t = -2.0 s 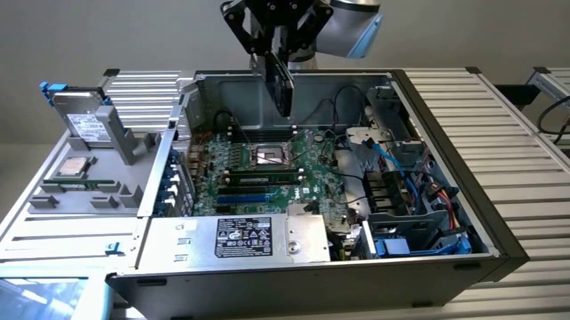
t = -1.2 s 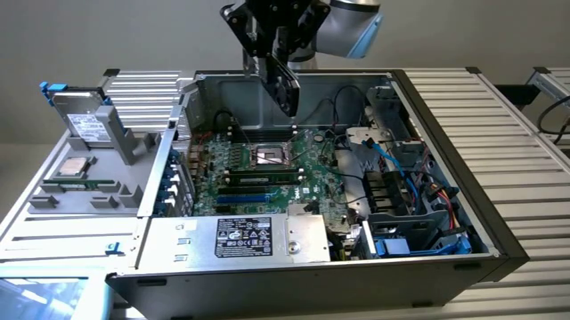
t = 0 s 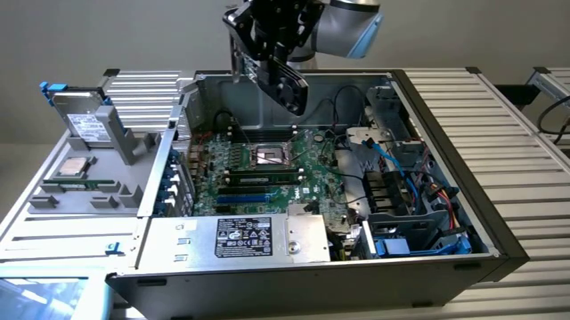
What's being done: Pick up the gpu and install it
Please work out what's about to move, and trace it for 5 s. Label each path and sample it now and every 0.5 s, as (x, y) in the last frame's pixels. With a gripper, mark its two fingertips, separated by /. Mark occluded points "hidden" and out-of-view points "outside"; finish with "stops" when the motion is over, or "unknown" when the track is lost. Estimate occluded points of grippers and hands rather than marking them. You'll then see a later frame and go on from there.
graphics card with black cooler: (274, 81) (273, 80) (271, 79) (270, 79) (269, 80) (268, 80) (267, 81) (266, 82) (266, 85) (266, 88) (266, 91)
gripper: (277, 77)/(267, 81) (276, 77)/(267, 82) (276, 78)/(267, 83) (275, 78)/(267, 83) (275, 79)/(268, 84) (276, 80)/(270, 86) (277, 81)/(272, 87) (277, 83)/(274, 90) (278, 85)/(276, 92) (279, 87)/(278, 94) (279, 92)/(278, 99)

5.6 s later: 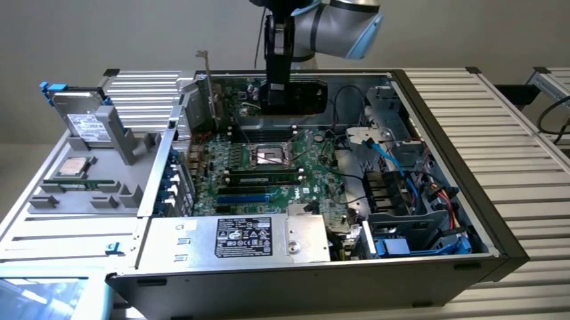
graphics card with black cooler: (265, 95) (260, 96) (256, 98) (254, 102) (252, 106) (251, 109) (248, 114) (246, 118) (245, 122) (243, 127) (242, 131)
gripper: (278, 95)/(278, 102) (271, 98)/(270, 105) (268, 97)/(268, 104) (267, 101)/(266, 109) (263, 106)/(263, 113) (263, 109)/(263, 116) (261, 113)/(261, 120) (259, 117)/(259, 124) (255, 121)/(255, 128) (253, 125)/(253, 132) (251, 130)/(251, 137)

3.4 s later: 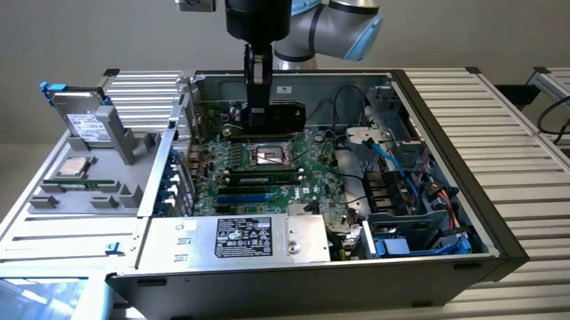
graphics card with black cooler: (247, 117) (245, 122) (244, 126) (242, 130) (240, 134) (239, 141) (239, 147) (240, 153) (239, 159) (239, 164) (238, 168)
gripper: (259, 116)/(259, 123) (256, 120)/(256, 127) (253, 124)/(253, 131) (251, 129)/(251, 136) (251, 133)/(250, 141) (251, 140)/(250, 147) (252, 148)/(251, 155) (252, 153)/(251, 160) (252, 157)/(251, 165) (252, 163)/(252, 171) (252, 167)/(251, 175)

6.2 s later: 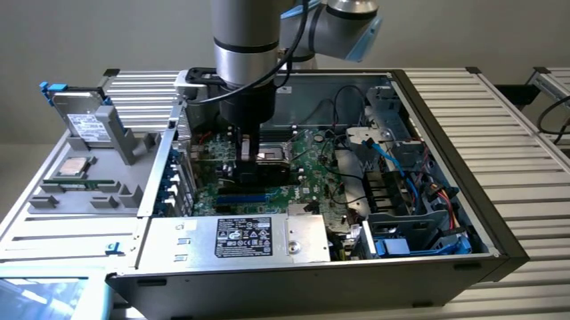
graphics card with black cooler: (237, 172) (236, 175) (235, 177) (233, 179) (232, 180) stops
gripper: (250, 172)/(250, 180) (249, 175)/(249, 182) (249, 177)/(249, 185) (247, 178)/(247, 186) (245, 179)/(245, 187) stops

